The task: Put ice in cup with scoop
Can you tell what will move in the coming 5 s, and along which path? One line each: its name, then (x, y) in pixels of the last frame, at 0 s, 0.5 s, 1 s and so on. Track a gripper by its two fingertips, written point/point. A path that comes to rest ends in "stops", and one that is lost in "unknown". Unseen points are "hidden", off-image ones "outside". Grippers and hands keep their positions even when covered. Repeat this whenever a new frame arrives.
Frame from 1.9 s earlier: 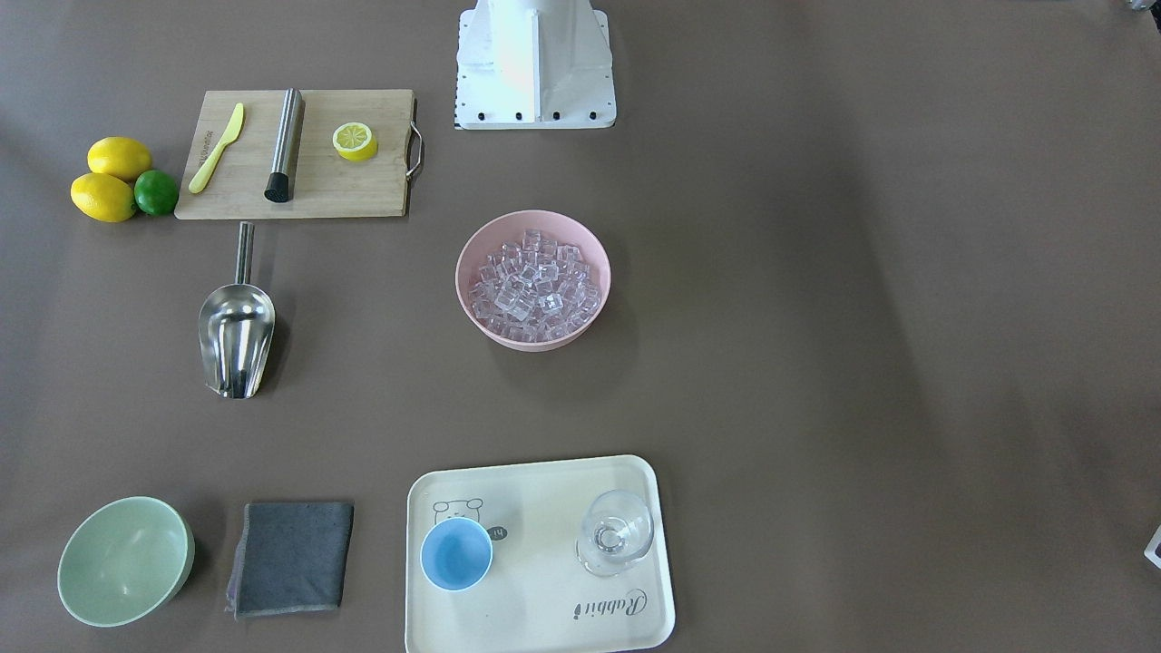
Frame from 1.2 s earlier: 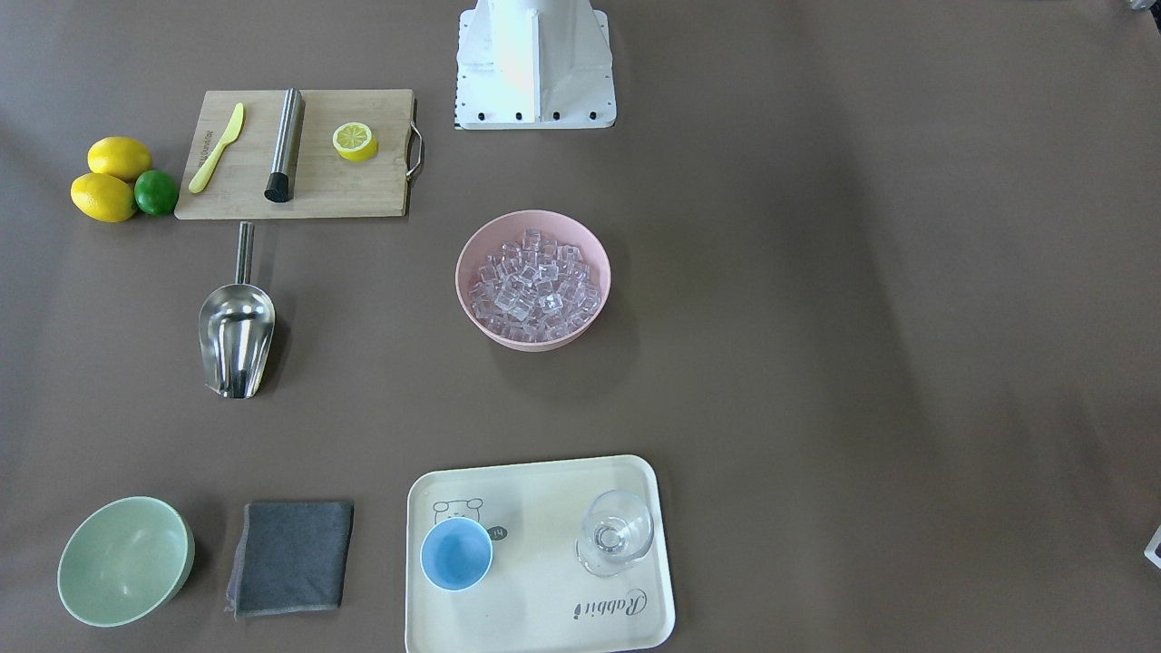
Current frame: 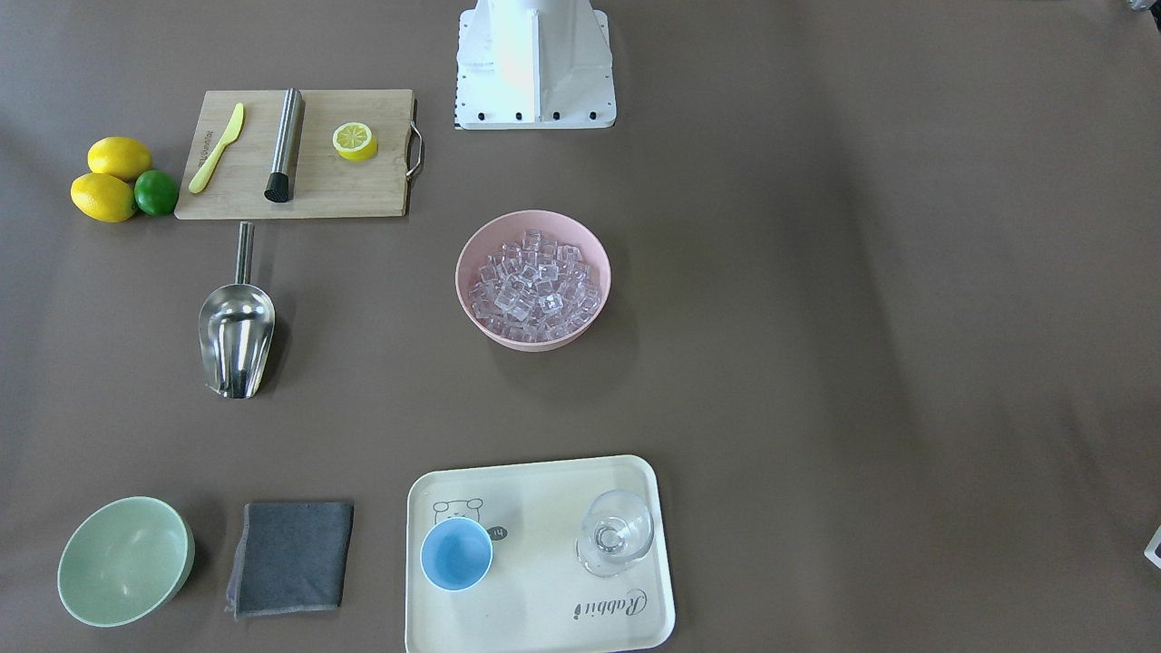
metal scoop: (238, 325) (238, 325) (238, 325) (238, 325) (238, 325) (238, 325) (237, 325) (236, 325) (234, 325) (217, 320) (201, 310)
left gripper: outside outside outside (191, 265)/(114, 273) (250, 249)/(180, 256) (280, 244)/(213, 248) (273, 248)/(215, 251) (261, 251)/(222, 252) (250, 253)/(229, 254) (228, 246)/(211, 246) (205, 236)/(189, 236)
right gripper: outside outside outside (871, 236)/(928, 284) (781, 235)/(824, 292) (717, 236)/(749, 297) (683, 245)/(710, 305) (654, 258)/(675, 318) (626, 271)/(641, 331) (609, 267)/(620, 330) (598, 260)/(606, 327)

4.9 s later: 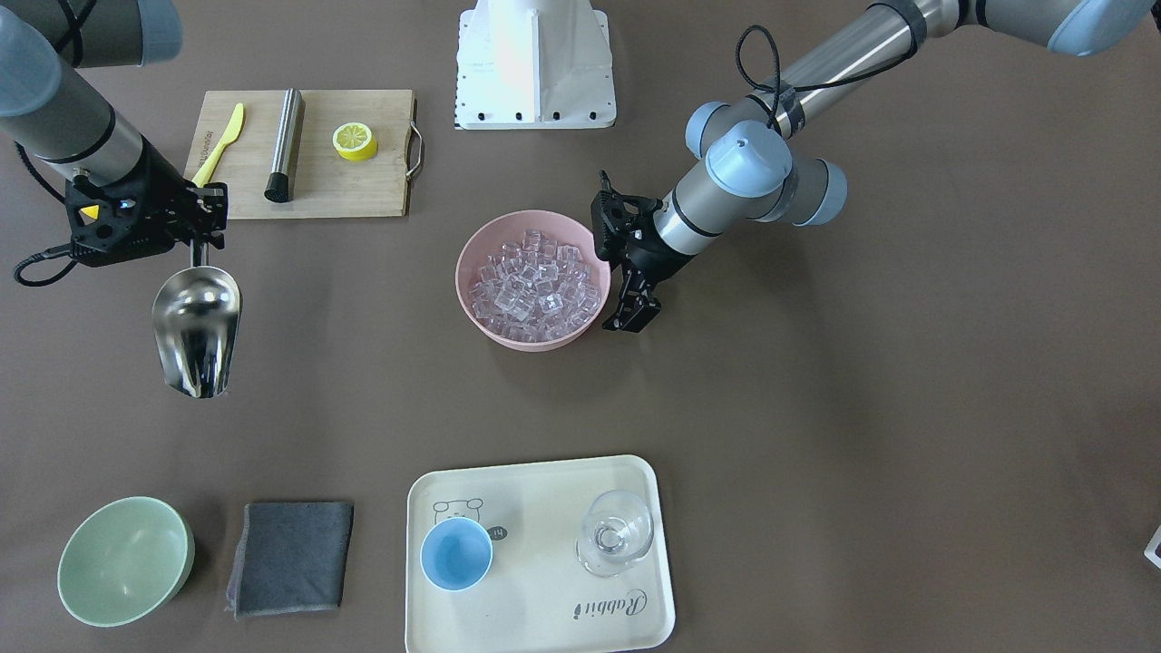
metal scoop: (198, 314) (216, 290) (235, 265) (260, 241) (370, 212) (395, 215) (414, 228) (430, 245) (443, 260) (453, 270) (462, 280)
left gripper: (207, 238)/(191, 238) (196, 226)/(183, 230) (186, 214)/(176, 223) (185, 202)/(178, 215) (310, 185)/(303, 198) (336, 186)/(329, 199) (358, 198)/(350, 211) (377, 215)/(369, 228) (393, 230)/(386, 243) (403, 240)/(395, 253) (413, 251)/(405, 264)

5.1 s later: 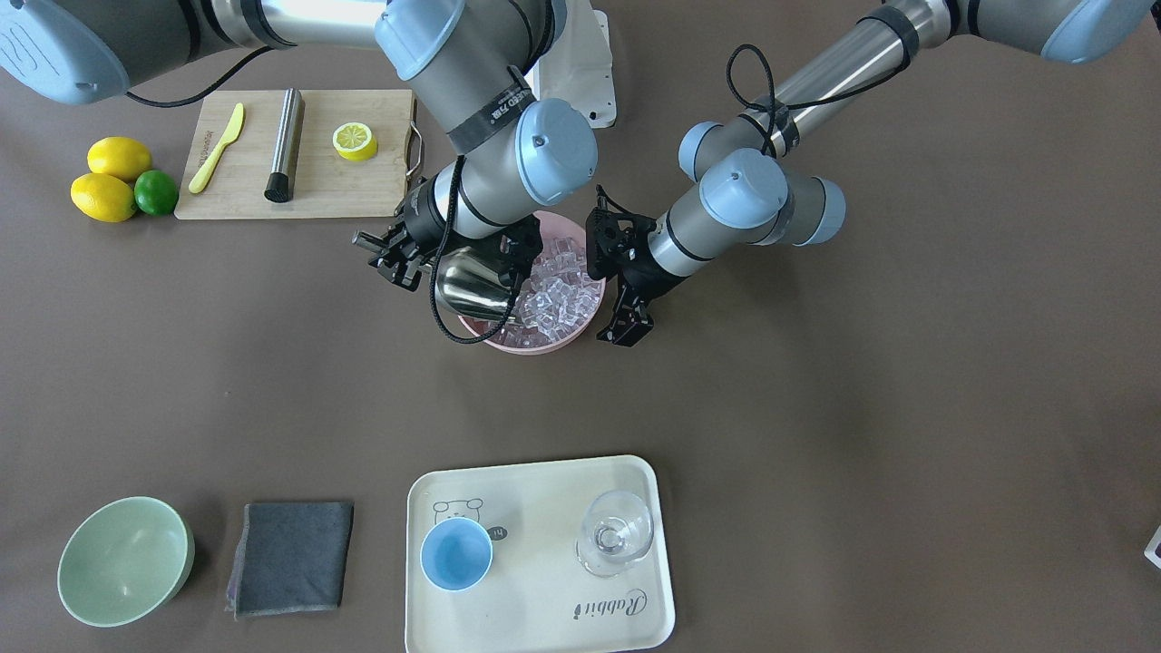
metal scoop: (463, 281) (468, 285) (473, 289) (479, 288) (485, 285) (494, 283) (506, 283) (509, 280) (511, 278) (447, 298) (376, 333)
small cluster of clear ice cubes: (521, 310) (521, 312) (522, 313) (526, 313) (531, 311) (537, 310) (543, 308) (546, 307) (549, 305) (467, 319) (384, 347)
clear ice cube: (568, 321) (572, 322) (575, 323) (580, 330) (585, 341) stops
left gripper: (414, 252)/(406, 265) (420, 255)/(413, 268) (427, 258)/(420, 271) (430, 255)/(423, 268) (431, 248)/(424, 261) (438, 245)/(430, 258) (448, 245)/(441, 257) (451, 243)/(443, 255) (453, 242)/(444, 253) (387, 257)/(378, 268) (321, 283)/(310, 293)
right gripper: (593, 276)/(600, 337) (593, 276)/(600, 337) (593, 276)/(600, 337) (594, 276)/(601, 337) (595, 277)/(602, 337) (595, 278)/(602, 337) (595, 278)/(603, 338) (595, 280)/(604, 342) (595, 282)/(606, 346) (595, 286)/(607, 349) (614, 296)/(626, 358)

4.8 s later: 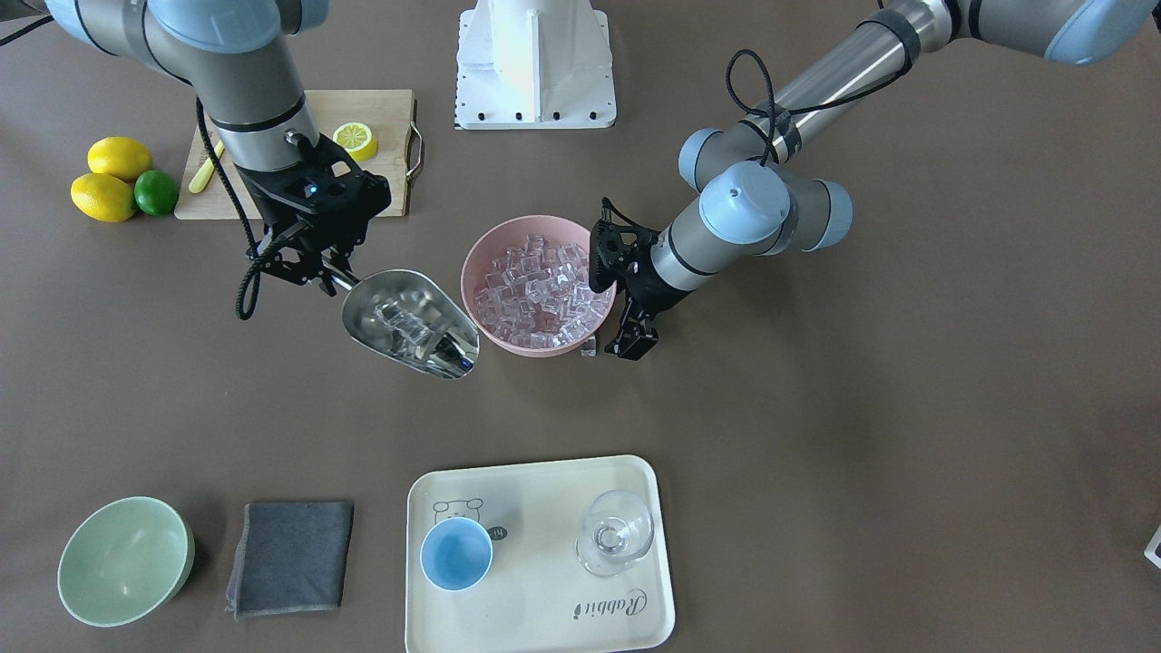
metal scoop: (397, 314) (348, 360) (308, 402) (327, 423) (347, 444) (366, 459) (380, 449) (395, 439) (335, 434) (259, 430) (182, 427)
small cluster of clear ice cubes: (404, 330) (357, 369) (318, 406) (336, 429) (354, 453) (374, 475) (403, 493) (432, 510) (445, 528) (455, 545) (465, 562)
left gripper: (337, 268)/(328, 279) (299, 302)/(286, 311) (270, 333)/(254, 342) (297, 358)/(281, 366) (324, 382)/(307, 390) (348, 399)/(331, 407) (362, 392)/(346, 399) (377, 384)/(360, 391) (322, 367)/(304, 373) (252, 348)/(233, 352) (182, 329)/(162, 331)
right gripper: (595, 288)/(608, 350) (639, 306)/(650, 369) (692, 321)/(704, 384) (804, 320)/(839, 381) (915, 320)/(973, 378) (1003, 319)/(1079, 375) outside outside outside outside outside

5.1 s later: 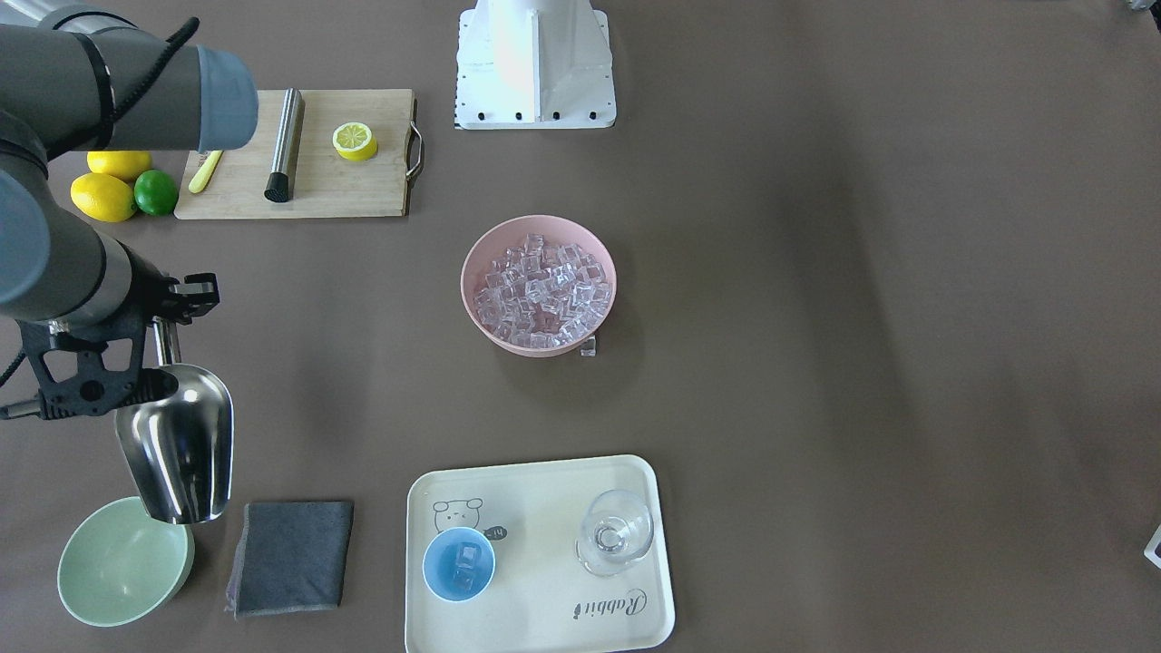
metal scoop: (174, 426) (189, 382) (205, 338) (219, 334) (225, 339) (224, 345) stops
left gripper: (174, 326)/(154, 328) (195, 294)/(176, 295) (215, 262)/(199, 262) (230, 264)/(213, 264) (222, 276)/(193, 275) (197, 292)/(144, 290) (171, 309)/(95, 304) outside outside outside outside

